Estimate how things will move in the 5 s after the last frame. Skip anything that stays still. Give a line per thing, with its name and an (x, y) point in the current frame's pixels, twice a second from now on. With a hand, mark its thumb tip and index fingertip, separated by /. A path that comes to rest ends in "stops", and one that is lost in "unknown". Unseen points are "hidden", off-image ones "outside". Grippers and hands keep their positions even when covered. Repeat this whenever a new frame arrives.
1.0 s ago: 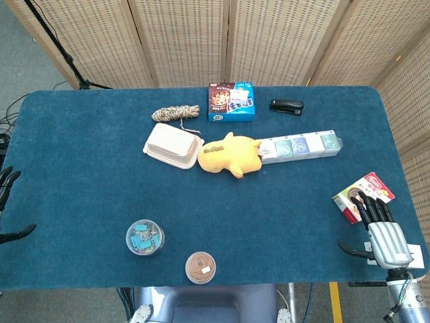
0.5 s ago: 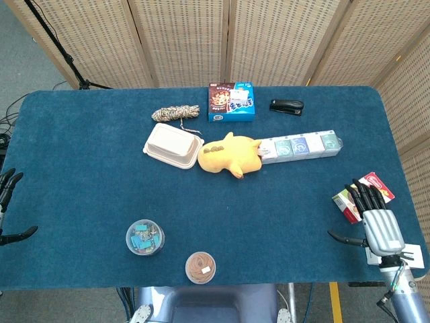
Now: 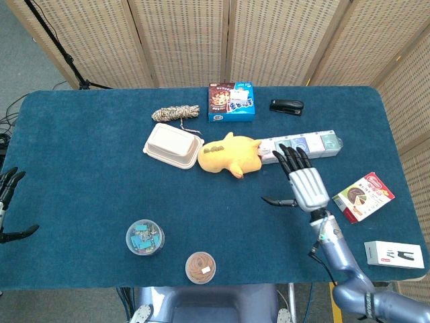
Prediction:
yellow plush toy: (231, 155) (231, 155) (231, 155) (231, 155) (234, 154) (237, 153) (232, 155) (231, 155) (234, 155) (240, 153) (231, 155)
left robot hand: (39, 225)/(26, 172) (36, 223)/(22, 170) (32, 223)/(15, 168) (36, 217)/(20, 164) (37, 217)/(23, 165) (42, 220)/(30, 167) (41, 220)/(29, 167) (41, 218)/(28, 165) (43, 218)/(31, 166) (46, 219)/(36, 168) (48, 221)/(38, 168)
right robot hand: (261, 197)/(273, 151) (206, 172)/(219, 131) (183, 155)/(199, 118) (177, 153)/(193, 120) (200, 149)/(215, 119) (216, 143)/(233, 113) (193, 149)/(208, 115) (178, 156)/(193, 122) (192, 156)/(207, 125) (220, 149)/(237, 121) (216, 153)/(232, 122)

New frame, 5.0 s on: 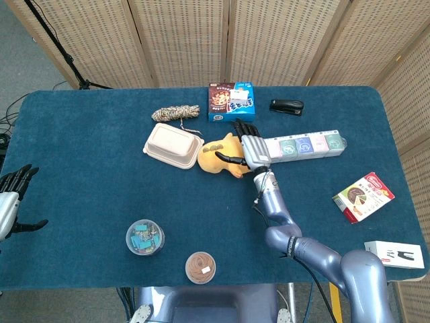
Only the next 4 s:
yellow plush toy: (231, 155) (232, 155) (233, 155) (237, 154) (245, 152) (244, 152) (236, 155) (232, 156) (232, 156)
left robot hand: (48, 221)/(38, 168) (45, 219)/(34, 167) (46, 220)/(35, 167) (47, 220)/(37, 167) (49, 221)/(41, 169) (50, 222)/(42, 170) (49, 223)/(41, 170) (48, 227)/(41, 173) (50, 231)/(44, 178)
right robot hand: (216, 153)/(232, 122) (177, 161)/(189, 125) (180, 157)/(193, 124) (203, 148)/(219, 120) (230, 140)/(248, 115) (230, 141)/(248, 116) (218, 147)/(235, 115) (246, 158)/(263, 120) (305, 183)/(326, 142)

